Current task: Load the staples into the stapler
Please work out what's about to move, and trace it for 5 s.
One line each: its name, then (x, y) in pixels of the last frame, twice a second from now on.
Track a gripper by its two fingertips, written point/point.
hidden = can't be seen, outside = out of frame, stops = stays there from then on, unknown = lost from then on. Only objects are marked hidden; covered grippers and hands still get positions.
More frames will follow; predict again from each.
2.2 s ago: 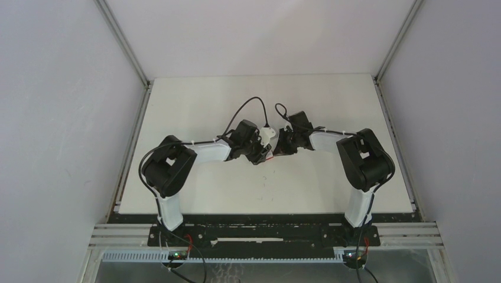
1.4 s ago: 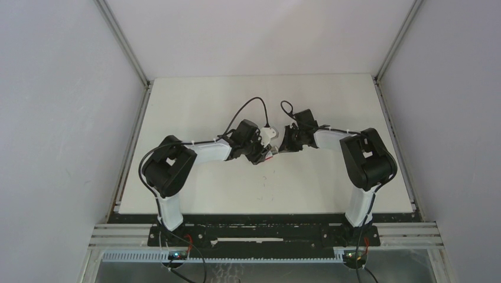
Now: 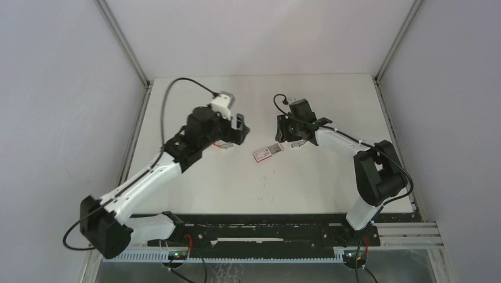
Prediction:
small staple strip: (275, 149) hidden hidden hidden hidden hidden (275, 159) hidden hidden hidden (278, 161)
robot's left gripper: (230, 121)/(248, 128) (189, 122)/(210, 122) (191, 125)/(212, 125) (190, 125)/(211, 125) (191, 125)/(211, 125) (194, 122)/(213, 123) (227, 139)/(242, 147) (247, 156)/(259, 165) (243, 155)/(256, 162) (241, 155)/(255, 161) (237, 155)/(251, 161)
robot's right gripper: (277, 139)/(285, 137) (272, 145)/(280, 144) (274, 147)/(279, 145) (273, 147)/(277, 146) (274, 149)/(277, 148) (274, 145)/(276, 145) (274, 141)/(275, 141) (277, 158)/(278, 158) (283, 163)/(285, 163) (278, 162)/(280, 162) (280, 162)/(291, 160)

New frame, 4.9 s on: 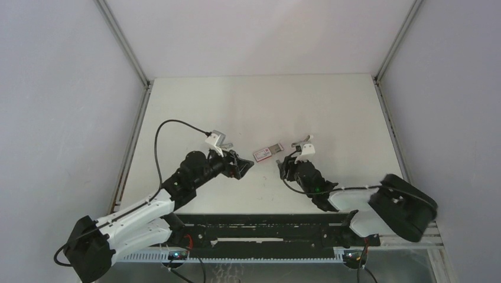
small staple strip: (278, 161) (278, 161) (278, 161) hidden hidden hidden hidden hidden hidden hidden (265, 155)
robot's left gripper: (239, 155)/(253, 161) (229, 148)/(245, 153) (266, 155)/(276, 163) (275, 157)/(282, 164) (276, 158)/(282, 163) (278, 159)/(281, 162) (279, 160)/(282, 163) (280, 162)/(281, 163) (275, 160)/(277, 161) (268, 153)/(269, 154) (264, 153)/(264, 155)
robot's right gripper: (279, 164)/(290, 162) (289, 152)/(297, 152) (300, 151)/(308, 152) (301, 149)/(309, 150) (300, 149)/(308, 151) (301, 149)/(308, 150) (301, 148)/(308, 149) (301, 147)/(308, 148) (298, 147)/(305, 146) (284, 154)/(287, 147) (274, 157)/(274, 149)

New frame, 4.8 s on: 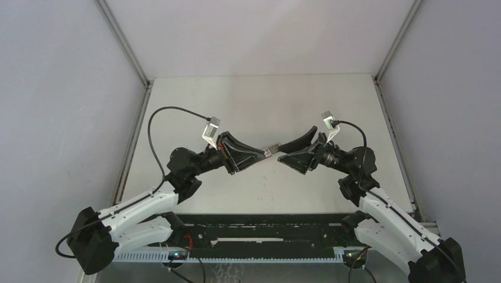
robot's left gripper: (265, 153)/(265, 154) (263, 154)/(263, 155) (262, 154)/(262, 155) (262, 154)/(262, 155) (262, 154)/(262, 155) (261, 154)/(261, 155) (254, 145)/(257, 155) (205, 146)/(219, 140) (205, 150)/(218, 144) (213, 141)/(220, 138) (215, 143)/(218, 141)
robot's right gripper: (278, 157)/(278, 148) (268, 155)/(267, 148) (264, 154)/(264, 150) (263, 153)/(262, 150) (262, 154)/(262, 151) (261, 154)/(261, 152) (268, 148)/(268, 146) (274, 147)/(274, 146) stops

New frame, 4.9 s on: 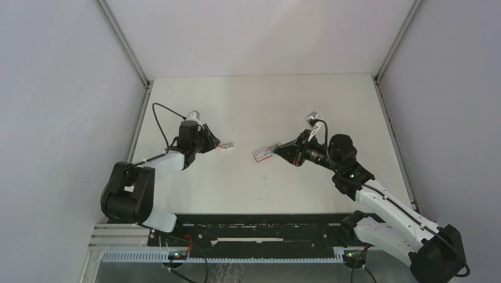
orange and white stapler: (223, 145) (235, 159) (245, 168) stops
robot's left gripper: (214, 143)/(219, 141) (219, 149)/(221, 149) (243, 160)/(245, 161) (239, 153)/(249, 158) (213, 144)/(227, 146) (198, 140)/(214, 140) stops
robot's right gripper: (275, 149)/(275, 148) (271, 159)/(272, 158) (262, 168)/(263, 167) (254, 169)/(255, 167) stops

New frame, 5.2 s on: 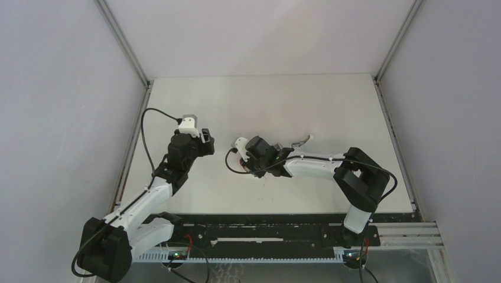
robot's left gripper: (196, 139)/(212, 138) (196, 139)/(212, 138) (196, 139)/(212, 138) (196, 139)/(212, 138) (195, 140)/(211, 140) (195, 140)/(211, 140) (195, 140)/(211, 140) (204, 140)/(220, 141) (254, 140)/(267, 149) (275, 145)/(278, 148) (275, 145)/(277, 146)
robot's right gripper: (252, 171)/(252, 169) (252, 171)/(253, 170) (250, 172)/(252, 170) (249, 174)/(252, 168) (249, 168)/(252, 164) (252, 168)/(254, 166) (253, 170)/(254, 168) (256, 160)/(259, 156) (295, 145)/(303, 144) (300, 144)/(308, 144) (301, 143)/(308, 144)

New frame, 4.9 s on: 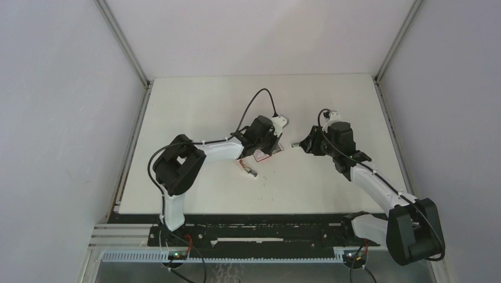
robot's left gripper: (275, 146)/(276, 147) (274, 147)/(276, 148) (274, 149)/(276, 150) (276, 147)/(278, 149) (277, 149)/(278, 149) (280, 147)/(280, 147) (277, 135)/(277, 135) (276, 143)/(280, 145) (277, 143)/(279, 144) (277, 146)/(279, 147) (279, 147)/(280, 148)

